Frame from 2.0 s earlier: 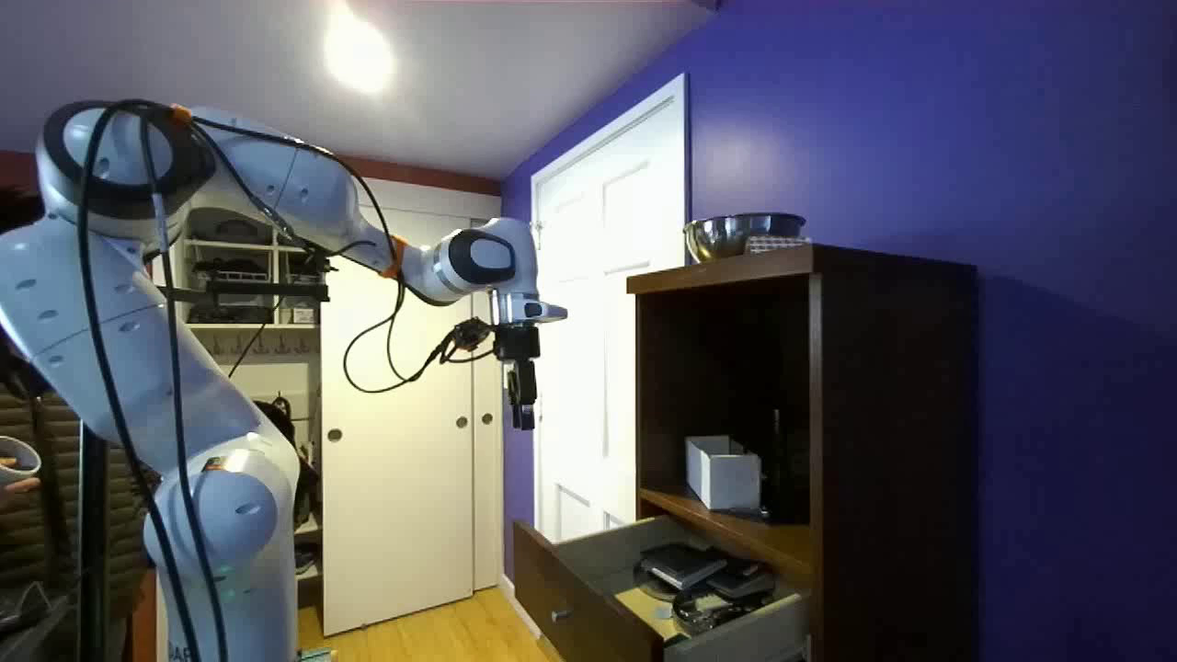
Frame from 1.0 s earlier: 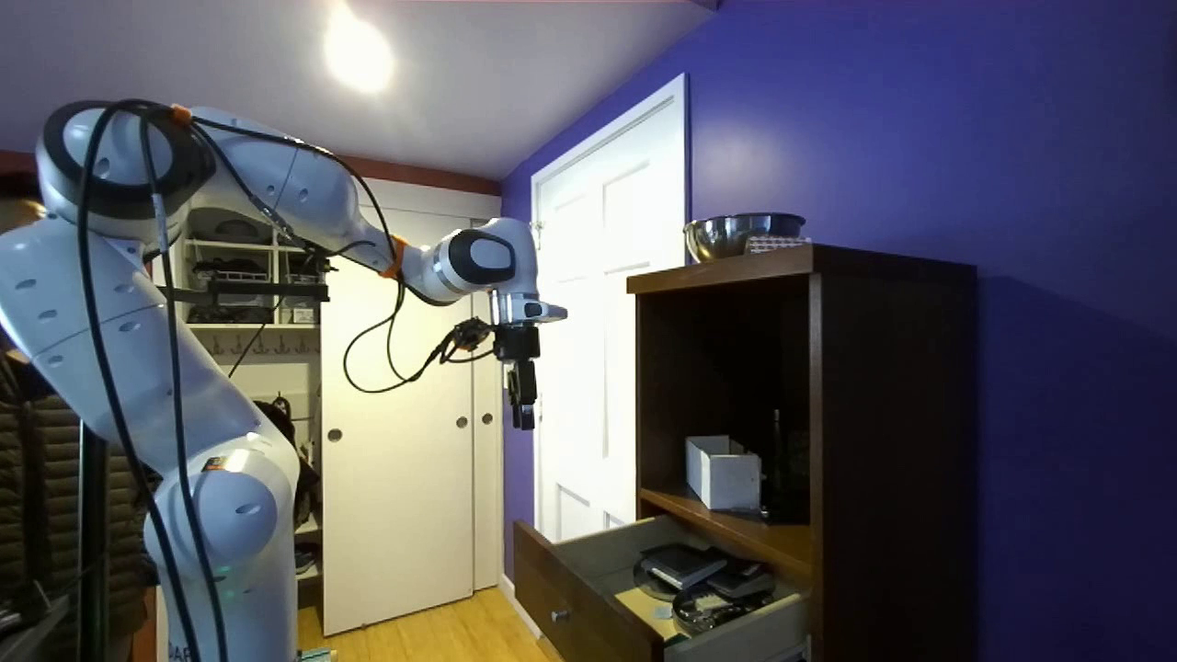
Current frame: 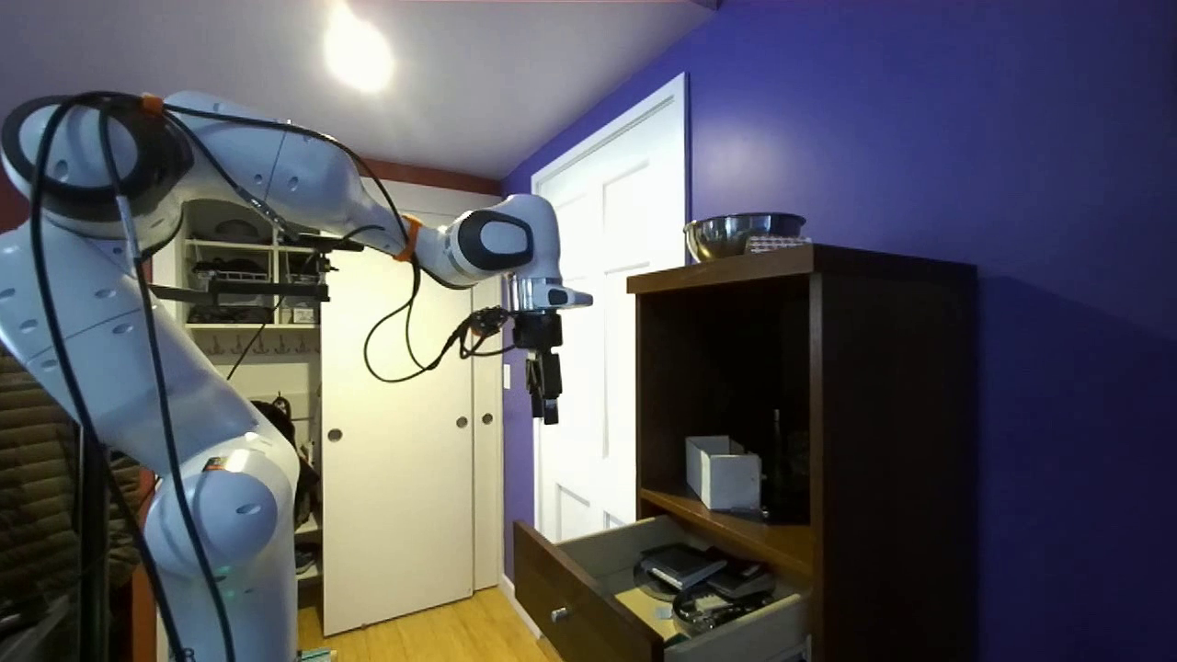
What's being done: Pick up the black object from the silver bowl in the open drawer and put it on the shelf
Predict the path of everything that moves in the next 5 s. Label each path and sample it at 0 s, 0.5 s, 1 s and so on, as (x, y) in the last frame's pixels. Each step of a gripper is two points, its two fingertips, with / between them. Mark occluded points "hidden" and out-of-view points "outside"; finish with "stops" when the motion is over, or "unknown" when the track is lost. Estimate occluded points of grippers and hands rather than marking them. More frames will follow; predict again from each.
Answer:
gripper: (552, 423)/(541, 417) (588, 445)/(575, 424) (588, 445)/(575, 425) (607, 449)/(593, 424) (646, 526)/(634, 475) (644, 560)/(634, 505) (706, 595)/(682, 549) (723, 627)/(704, 595) (716, 631)/(700, 607) (711, 636)/(699, 618) (710, 627)/(709, 625)

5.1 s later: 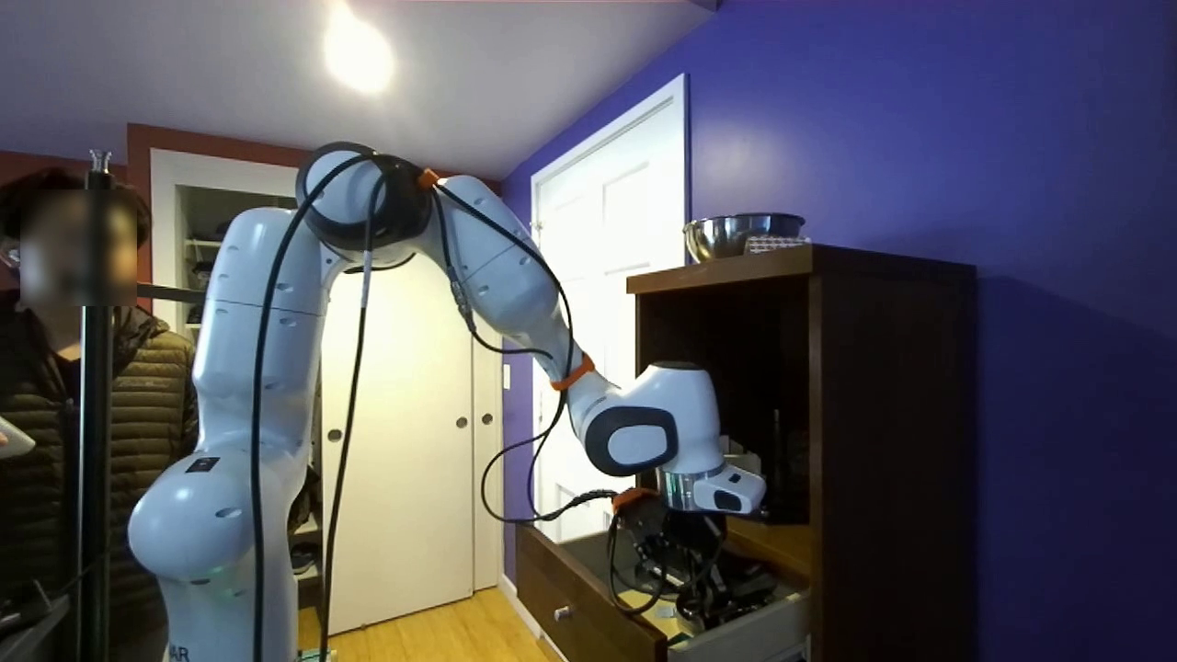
small black object: (701, 610) (695, 597) (683, 575) (671, 553) (666, 526) (707, 472) (739, 462) (770, 484) (789, 517) (794, 531) (794, 534)
gripper: (709, 627)/(709, 626) (698, 612)/(697, 611) (679, 580)/(678, 579) (654, 550)/(654, 549) (663, 498)/(663, 498) (709, 442)/(709, 442) (738, 430)/(737, 430) (769, 452)/(768, 451) (782, 483)/(782, 482) (786, 508)/(779, 500) (783, 532)/(761, 502)

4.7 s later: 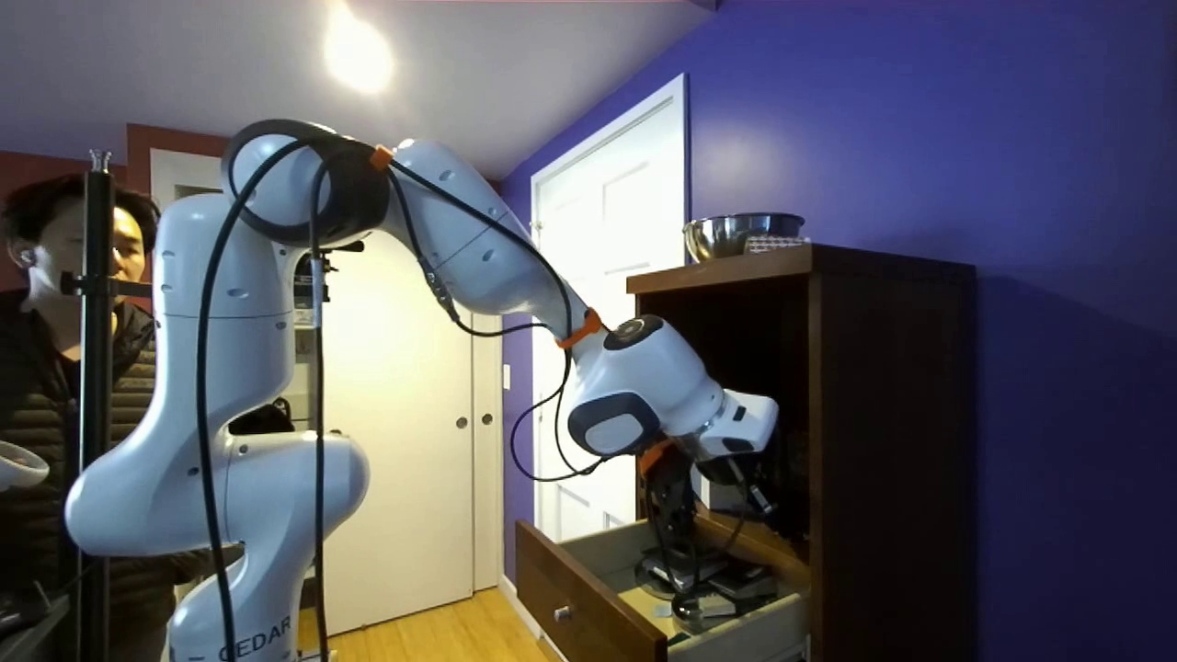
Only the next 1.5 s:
gripper: (787, 531)/(775, 514) (769, 523)/(743, 488) (748, 537)/(733, 491) (693, 579)/(678, 533)

